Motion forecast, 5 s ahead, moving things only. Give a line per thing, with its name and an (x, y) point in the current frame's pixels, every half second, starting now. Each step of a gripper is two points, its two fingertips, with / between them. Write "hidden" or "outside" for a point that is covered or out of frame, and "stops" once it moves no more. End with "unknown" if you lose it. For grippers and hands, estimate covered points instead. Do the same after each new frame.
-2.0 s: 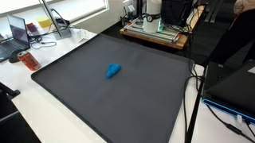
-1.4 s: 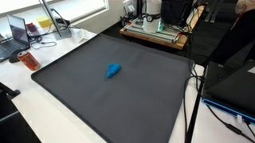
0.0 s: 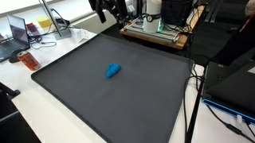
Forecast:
gripper: (103, 23)/(119, 29) (102, 41)/(115, 51) (99, 51)/(111, 63) (99, 54)/(110, 65) (103, 53)/(112, 66) (107, 58)/(115, 73) (109, 60)/(115, 76) (111, 65)/(115, 81) (113, 61)/(115, 78) (119, 57)/(120, 73) (124, 55)/(126, 69)

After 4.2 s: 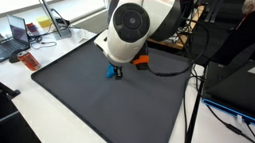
gripper: (114, 58)/(116, 74) (122, 57)/(123, 72) (124, 53)/(126, 68) (123, 53)/(127, 66) (121, 54)/(128, 65) (120, 54)/(129, 63) (117, 53)/(127, 61) (112, 52)/(122, 59) (110, 52)/(122, 58) (113, 54)/(126, 58) (116, 57)/(129, 59)

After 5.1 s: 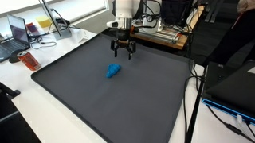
gripper: (117, 57)/(130, 59) (116, 58)/(129, 59) (109, 56)/(122, 57) (97, 49)/(110, 49) (93, 51)/(106, 47) (95, 55)/(106, 51) (96, 57)/(107, 53) (100, 60)/(110, 56) (103, 62)/(113, 60) (106, 64)/(118, 66) (108, 64)/(120, 67)

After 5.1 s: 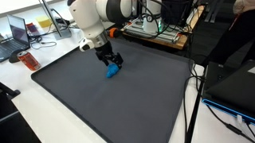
crumpled blue cloth: (113, 70) (113, 70) (113, 71) (112, 71) (107, 59) (100, 41) (94, 23) (96, 29) (102, 45) (97, 70) (87, 85)
gripper: (108, 65)/(120, 68) (108, 67)/(119, 70) (111, 69)/(117, 71) (113, 70)/(116, 71) (108, 64)/(110, 64) (102, 49)/(103, 49) (96, 26)/(97, 26) (92, 4)/(93, 5) outside outside outside

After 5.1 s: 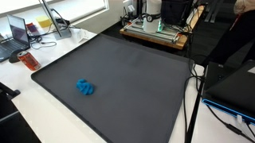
gripper: outside (69, 3)/(87, 7) (69, 25)/(86, 29) (73, 46)/(87, 51) (78, 61)/(90, 67) (78, 68)/(89, 74) (80, 70)/(91, 74) (78, 68)/(90, 69) (76, 67)/(89, 66) (70, 68)/(83, 66) (63, 66)/(77, 63)

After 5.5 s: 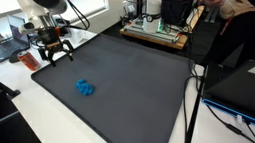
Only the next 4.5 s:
gripper: (57, 67)/(72, 61) (55, 70)/(71, 64) (62, 70)/(77, 64) (70, 66)/(84, 60) (82, 59)/(95, 55) (91, 55)/(105, 53) (100, 56)/(112, 57) (99, 55)/(110, 59) (99, 54)/(108, 60) (92, 54)/(101, 60)

